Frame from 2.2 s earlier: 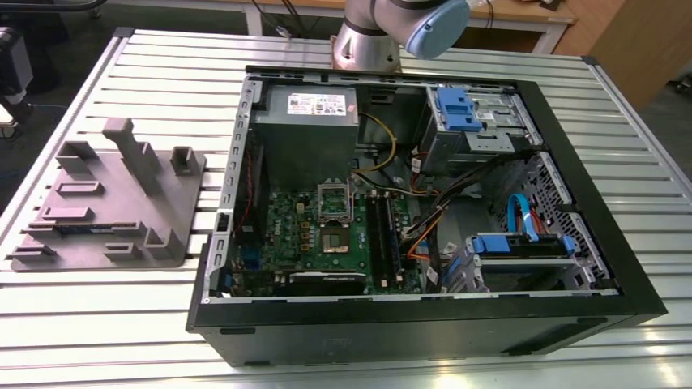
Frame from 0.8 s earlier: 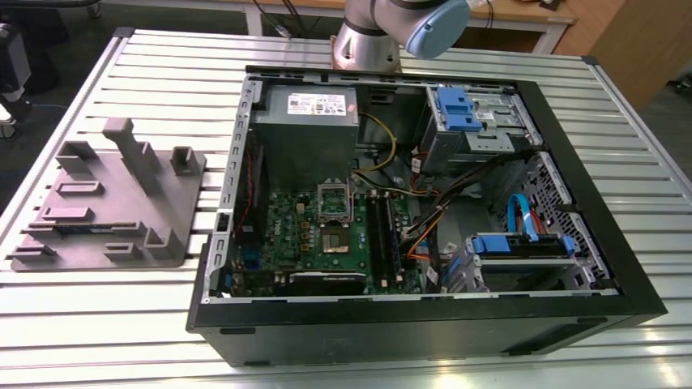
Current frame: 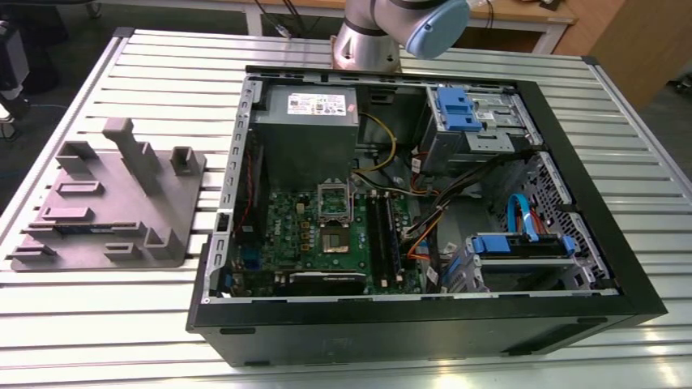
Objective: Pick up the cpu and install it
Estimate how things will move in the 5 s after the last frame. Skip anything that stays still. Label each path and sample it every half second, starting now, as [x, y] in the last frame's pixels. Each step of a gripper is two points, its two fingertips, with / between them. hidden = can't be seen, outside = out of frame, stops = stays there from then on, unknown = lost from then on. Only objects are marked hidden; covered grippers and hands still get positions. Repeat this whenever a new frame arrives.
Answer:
black robot gripper: [0, 112]/[18, 113] [0, 112]/[17, 113] [0, 111]/[16, 112] [0, 109]/[14, 110] [0, 108]/[13, 109] [0, 107]/[11, 108] [0, 105]/[10, 106] [0, 104]/[9, 105] [0, 103]/[8, 104] stops

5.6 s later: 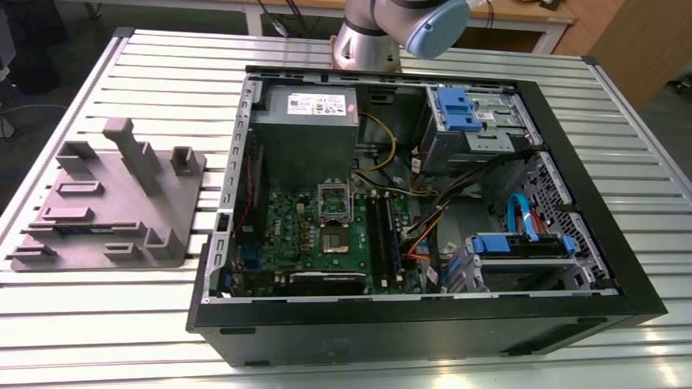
black robot gripper: [0, 98]/[3, 99] [0, 97]/[3, 98] [0, 97]/[5, 98] [0, 97]/[9, 98] [0, 98]/[12, 99] [0, 98]/[15, 99] [0, 98]/[17, 99] [0, 98]/[19, 99] stops

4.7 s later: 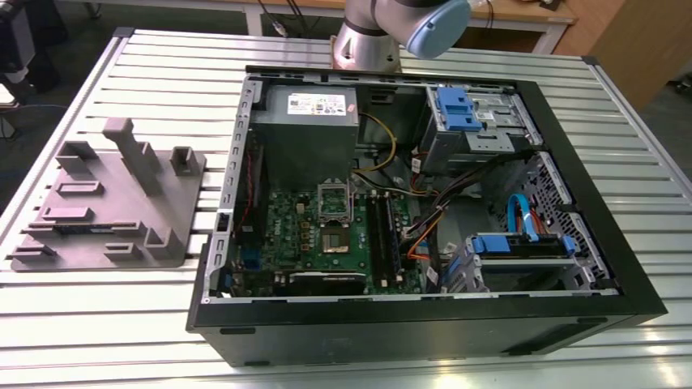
black robot gripper: [0, 99]/[23, 100] [0, 99]/[24, 100] [0, 99]/[25, 100] [0, 99]/[27, 100] [0, 99]/[29, 100] [0, 100]/[32, 101] [0, 100]/[36, 101] [1, 100]/[40, 102] [2, 100]/[43, 102] [4, 100]/[46, 102] [5, 100]/[49, 102]

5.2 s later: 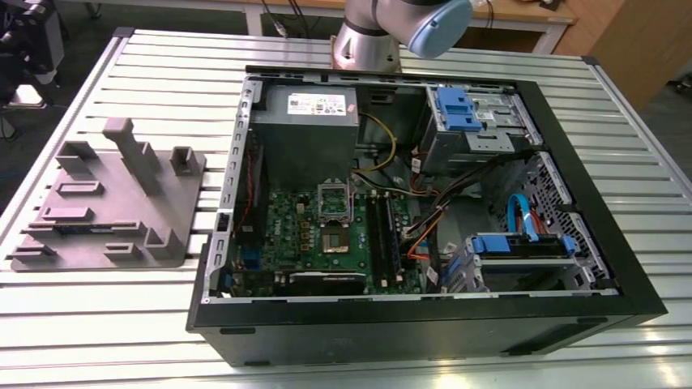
black robot gripper: [5, 100]/[51, 102] [10, 101]/[55, 102] [13, 102]/[58, 103] [16, 102]/[61, 103] [19, 102]/[65, 103] [23, 102]/[69, 103] [26, 102]/[72, 103] [28, 103]/[74, 104] stops

